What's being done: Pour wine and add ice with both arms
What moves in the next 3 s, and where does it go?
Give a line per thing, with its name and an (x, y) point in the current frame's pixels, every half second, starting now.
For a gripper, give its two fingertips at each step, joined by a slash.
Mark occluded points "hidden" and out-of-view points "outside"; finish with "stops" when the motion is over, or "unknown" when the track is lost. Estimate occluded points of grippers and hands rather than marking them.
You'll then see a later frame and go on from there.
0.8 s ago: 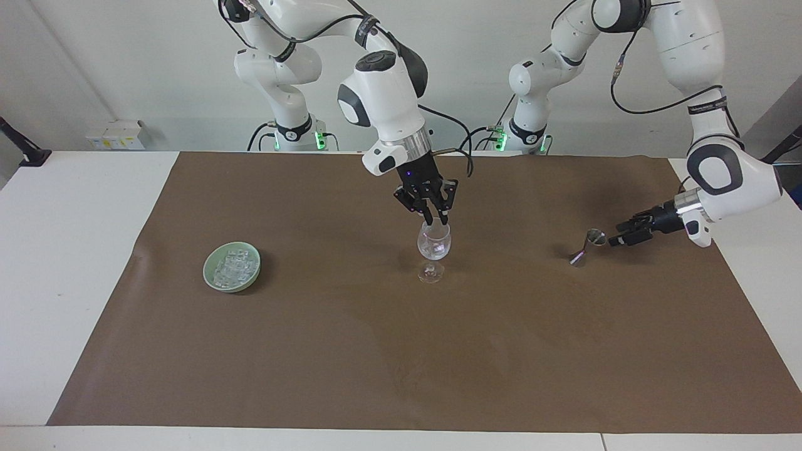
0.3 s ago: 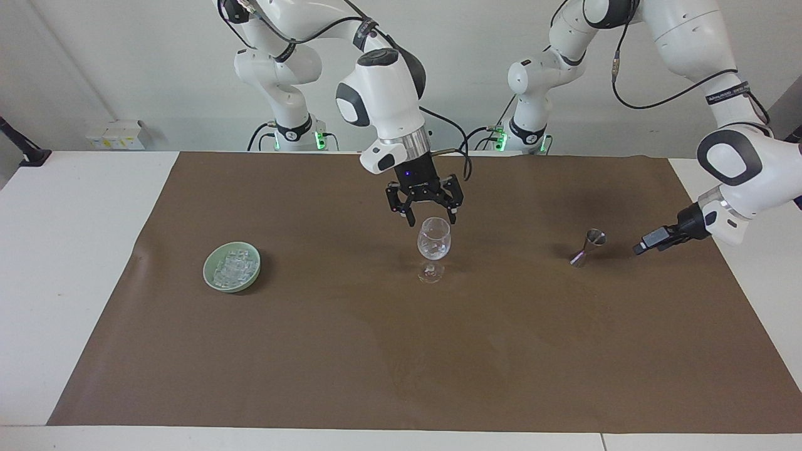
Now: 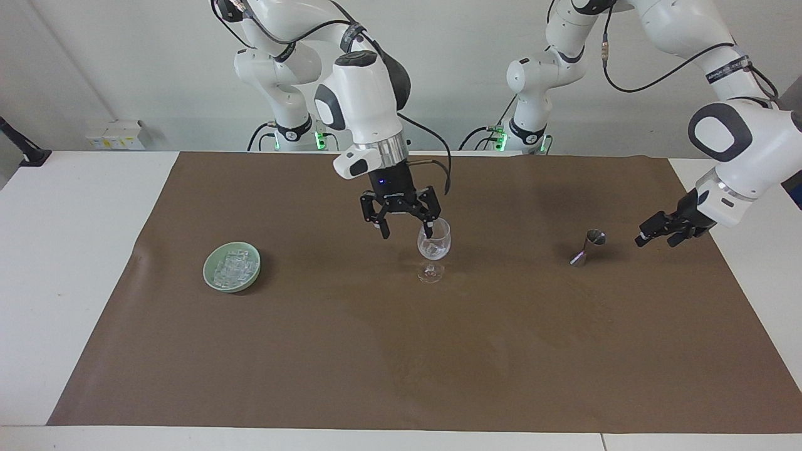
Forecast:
robot's left gripper: (641, 244)/(671, 244) (628, 219)/(666, 224) (626, 213)/(666, 218) (637, 184)/(678, 188) (628, 167)/(669, 169) (632, 174)/(676, 175) (671, 177)/(716, 175)
robot's right gripper: (388, 237)/(428, 237) (302, 239)/(344, 243) (244, 202)/(287, 209) (199, 185)/(242, 192) (185, 180)/(226, 187) (176, 160)/(220, 164) (176, 157)/(220, 162)

